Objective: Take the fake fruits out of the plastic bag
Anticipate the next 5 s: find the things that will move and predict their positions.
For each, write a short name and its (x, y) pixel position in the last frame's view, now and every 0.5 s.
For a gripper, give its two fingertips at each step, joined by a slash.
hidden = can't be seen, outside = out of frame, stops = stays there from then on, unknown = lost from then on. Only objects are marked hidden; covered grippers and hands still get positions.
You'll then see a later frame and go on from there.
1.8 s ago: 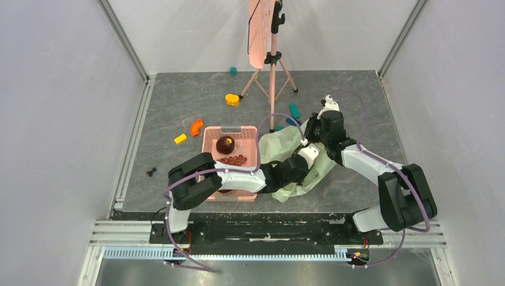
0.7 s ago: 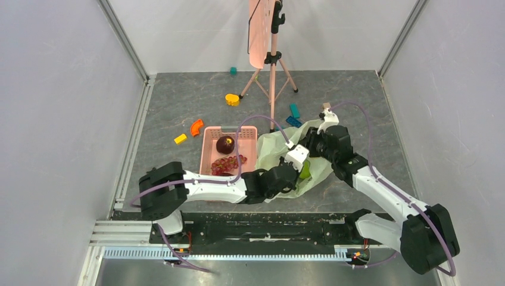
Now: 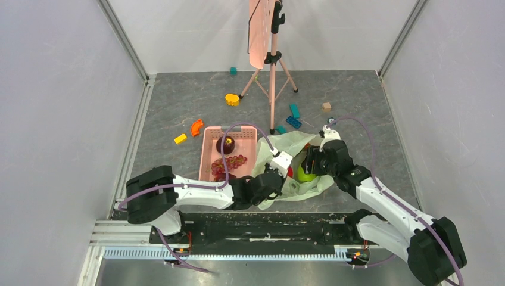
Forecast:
green apple: (305, 172) (306, 177) (308, 177) (306, 162) (306, 148) (303, 143) (271, 144) (254, 143) (244, 142) stops
orange fruit: (309, 149) hidden hidden hidden (317, 160) (317, 157) (315, 159) stops
robot's left gripper: (285, 175)/(285, 175) (284, 177)/(284, 177) (284, 178)/(284, 178) (282, 178)/(282, 178) (280, 178)/(280, 178) (276, 174)/(280, 176) (249, 156)/(255, 159) (221, 156)/(234, 159) (217, 157)/(238, 162) (217, 157)/(240, 163) (223, 154)/(246, 161)
robot's right gripper: (302, 164)/(315, 164) (295, 172)/(313, 169) (298, 178)/(315, 175) (297, 163)/(314, 159) (297, 150)/(313, 145) (295, 146)/(311, 140) (266, 147)/(279, 139) (232, 145)/(246, 136) (237, 145)/(251, 136) (235, 146)/(253, 135) (258, 129)/(280, 119)

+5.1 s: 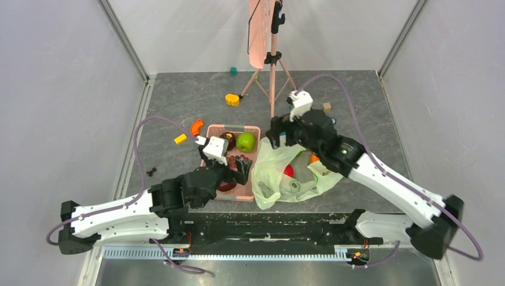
red fruit: (288, 171) (288, 171) (288, 171) (288, 171) (290, 171) (290, 171) (293, 164) (293, 159) (273, 155) (242, 155) (235, 161)
robot's left gripper: (228, 152)/(251, 160) (255, 155)/(276, 165) (274, 160)/(290, 172) (273, 172)/(289, 184) (266, 171)/(283, 182) (264, 170)/(281, 181) (261, 169)/(278, 179) (256, 152)/(275, 161) (239, 141)/(259, 150) (203, 142)/(225, 146) (192, 143)/(215, 146)
robot's right gripper: (267, 132)/(288, 123) (286, 169)/(301, 163) (292, 166)/(306, 163) (283, 167)/(298, 164) (277, 171)/(294, 168) (279, 175)/(292, 172) (287, 170)/(301, 167) (289, 169)/(302, 163) (276, 165)/(287, 157) (237, 165)/(247, 155) (234, 169)/(246, 161)

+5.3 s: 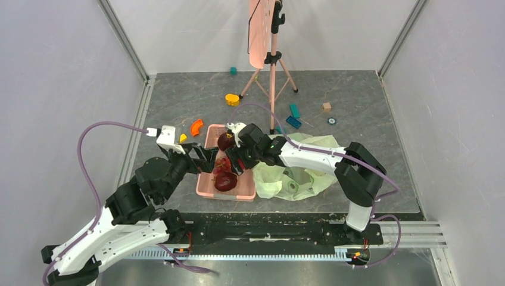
light green plastic bag: (296, 166) (296, 166) (294, 167) (294, 167) (296, 166) (297, 162) (297, 157) stops
small green striped watermelon: hidden hidden hidden hidden hidden hidden (285, 145) (284, 142) (286, 142) (290, 142) (291, 135)
robot's left gripper: (194, 144)/(217, 147) (194, 144)/(217, 147) (203, 144)/(226, 148) (223, 144)/(245, 151) (236, 144)/(257, 151) (240, 142)/(261, 149) (238, 143)/(259, 150) (236, 143)/(257, 150) (235, 144)/(256, 151) (233, 144)/(254, 151) (229, 144)/(251, 150)
robot's right gripper: (233, 169)/(247, 159) (233, 167)/(248, 155) (260, 149)/(279, 137) (288, 170)/(302, 163) (290, 167)/(305, 162) (287, 155)/(308, 152) (282, 145)/(303, 142) (280, 139)/(302, 136) (282, 140)/(301, 137) (285, 138)/(304, 135) (287, 140)/(306, 135)

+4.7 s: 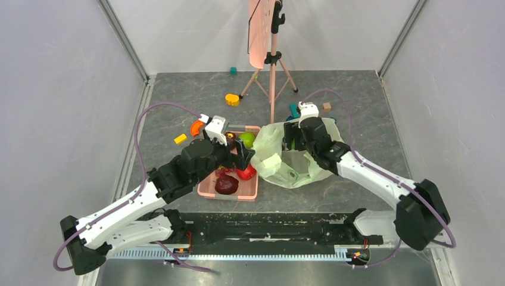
small green striped watermelon: (294, 142) (290, 132) (275, 124) (248, 137) (224, 149) (219, 152) stops
robot's left gripper: (232, 143)/(253, 150) (228, 144)/(250, 150) (210, 143)/(232, 148) (191, 148)/(215, 150) (186, 149)/(210, 151) (186, 149)/(210, 151) (190, 148)/(214, 151) (204, 146)/(227, 150) stops
robot's right gripper: (285, 138)/(305, 135) (288, 139)/(307, 134) (265, 129)/(283, 121) (226, 146)/(240, 135) (215, 156)/(229, 146) (214, 155)/(230, 143) (247, 125)/(268, 114) (285, 143)/(302, 137) (287, 151)/(299, 147) (283, 150)/(296, 146) (275, 145)/(289, 140)

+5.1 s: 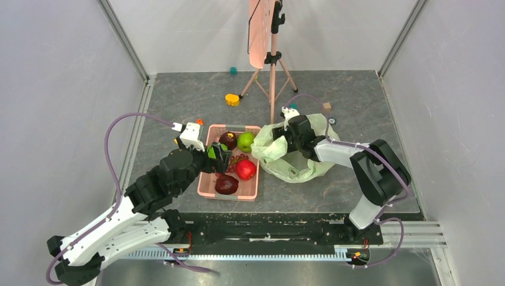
small dark red plum: hidden hidden (284, 145) hidden hidden hidden hidden (283, 132) (243, 149) (237, 151) (234, 151)
robot's left gripper: (207, 147)/(230, 151) (206, 147)/(229, 151) (206, 147)/(229, 151) (208, 147)/(231, 152) (208, 147)/(231, 152) (207, 147)/(230, 152) (208, 148)/(231, 152) (209, 148)/(232, 152) (198, 147)/(221, 150) stops
robot's right gripper: (274, 146)/(289, 142) (276, 144)/(280, 143) (285, 134)/(288, 133) (289, 141)/(296, 139) (279, 148)/(295, 143) (281, 147)/(290, 144) (288, 131)/(299, 128) (280, 135)/(290, 131) (240, 152)/(249, 145) (229, 150)/(241, 142) (237, 142)/(253, 132)

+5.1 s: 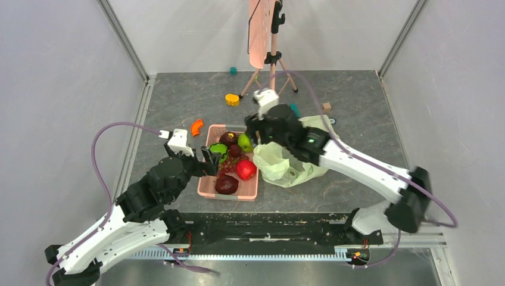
light green plastic bag: (295, 152) (296, 154) (301, 159) (309, 162) stops
orange fruit: hidden hidden (314, 146) (324, 159) hidden hidden (318, 151) (315, 150) (310, 139) (287, 137) (237, 157)
robot's left gripper: (196, 150)/(220, 152) (221, 146)/(243, 152) (264, 142)/(284, 149) (281, 152)/(299, 162) (281, 155)/(299, 164) (280, 157)/(298, 166) (279, 157)/(297, 167) (277, 160)/(294, 169) (272, 155)/(290, 164) (241, 133)/(262, 142) (186, 133)/(210, 137)
robot's right gripper: (247, 131)/(263, 123) (285, 145)/(295, 143) (311, 155)/(319, 155) (315, 154)/(332, 155) (320, 152)/(337, 153) (326, 146)/(334, 146) (318, 147)/(325, 147) (309, 147)/(315, 146) (307, 138)/(314, 137) (291, 134)/(297, 131) (234, 156)/(239, 152)

